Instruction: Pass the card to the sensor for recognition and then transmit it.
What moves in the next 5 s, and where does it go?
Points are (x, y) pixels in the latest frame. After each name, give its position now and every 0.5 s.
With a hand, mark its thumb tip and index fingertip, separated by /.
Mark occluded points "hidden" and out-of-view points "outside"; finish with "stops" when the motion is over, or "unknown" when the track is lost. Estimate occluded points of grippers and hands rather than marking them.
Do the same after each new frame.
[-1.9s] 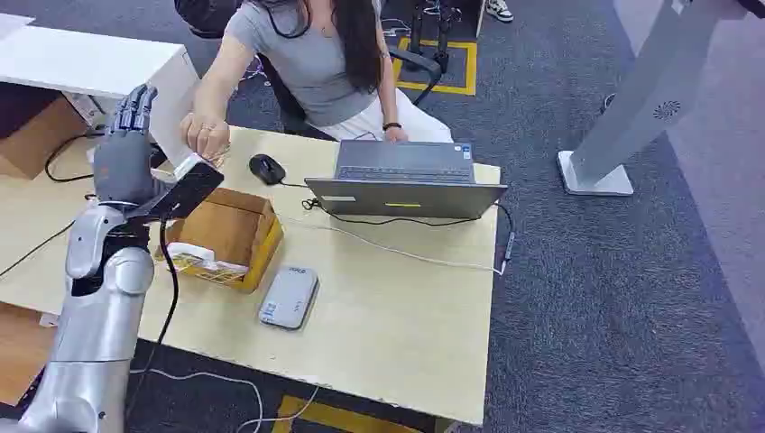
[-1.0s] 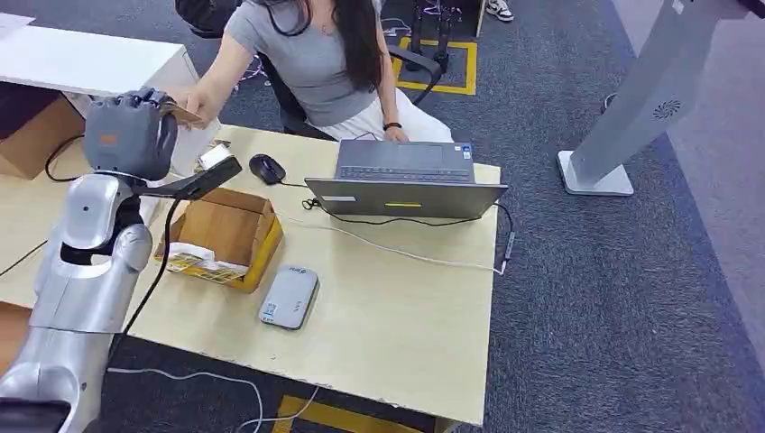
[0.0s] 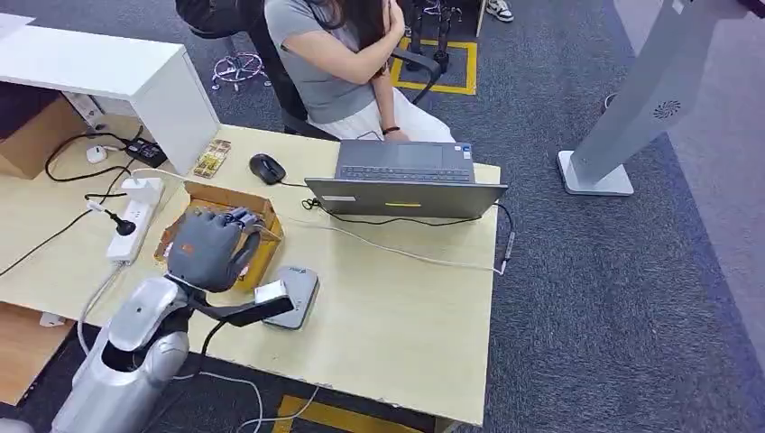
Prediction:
yellow printed card: (258, 231) (277, 272) (283, 291) (281, 293) (280, 267) (264, 165) (244, 112) hidden hidden hidden (212, 161)
robot hand: (256, 233)/(259, 221) (276, 273)/(279, 259) (283, 292)/(287, 278) (280, 293)/(285, 280) (277, 268)/(283, 253) (258, 168)/(262, 152) (241, 122)/(244, 97) (261, 151)/(262, 95) (264, 186)/(261, 112) (241, 230)/(233, 156) (219, 273)/(204, 200)
human hand on the left: (388, 10)/(390, 0) (388, 26)/(389, 17) (388, 23)/(387, 15) (388, 24)/(387, 16) (390, 30)/(391, 24) (367, 60)/(372, 66) (245, 128)/(238, 136) (218, 141)/(208, 148) (208, 149)/(198, 156) (225, 150)/(216, 157) (242, 151)/(235, 159)

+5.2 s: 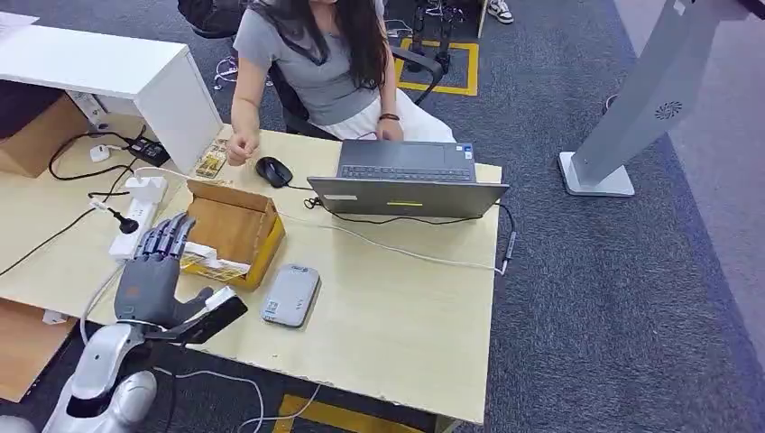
yellow printed card: (215, 270) (215, 270) (215, 270) (215, 270) (215, 270) (219, 270) (222, 270) (220, 266) (220, 263) (229, 215) (237, 142)
robot hand: (210, 291)/(192, 218) (204, 295)/(187, 225) (203, 298)/(187, 232) (208, 296)/(193, 229) (217, 290)/(203, 224) (220, 286)/(210, 221) (221, 281)/(215, 225) (219, 268)/(219, 254) (220, 268)/(220, 252) (223, 215)/(225, 201) (226, 137)/(227, 122)
human hand on the left: (249, 152)/(243, 159) (250, 153)/(244, 160) (252, 152)/(246, 160) (251, 152)/(245, 160) (249, 155)/(242, 161) (249, 160)/(243, 167) (250, 165)/(244, 172) (252, 163)/(246, 170) (249, 164)/(243, 172) (233, 160)/(222, 167) (232, 137)/(219, 144)
human hand on the right: (379, 139)/(385, 148) (378, 140)/(384, 148) (377, 140)/(384, 149) (378, 140)/(385, 150) (392, 143)/(400, 151) stops

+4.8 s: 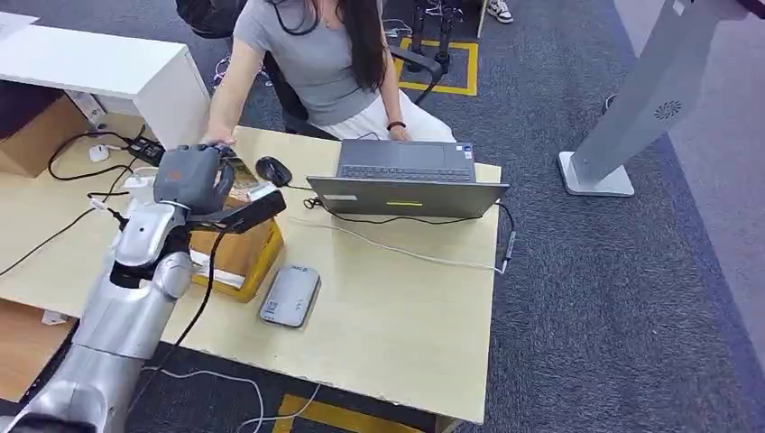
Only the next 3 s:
yellow printed card: (238, 172) (235, 96) (238, 105) (222, 144) (220, 158) stops
robot hand: (228, 167)/(229, 153) (224, 92)/(224, 74) (226, 115)/(222, 51) (189, 234)/(150, 148) (96, 335)/(48, 283) outside outside
human hand on the left: (224, 152)/(209, 159) (244, 115)/(233, 122) (245, 109)/(231, 115) (232, 142)/(218, 145) (231, 152)/(216, 157) stops
human hand on the right: (391, 144)/(399, 153) (391, 144)/(399, 153) (390, 142)/(397, 151) (373, 135)/(381, 145) (373, 138)/(380, 147) (377, 141)/(384, 150) (379, 140)/(386, 150)

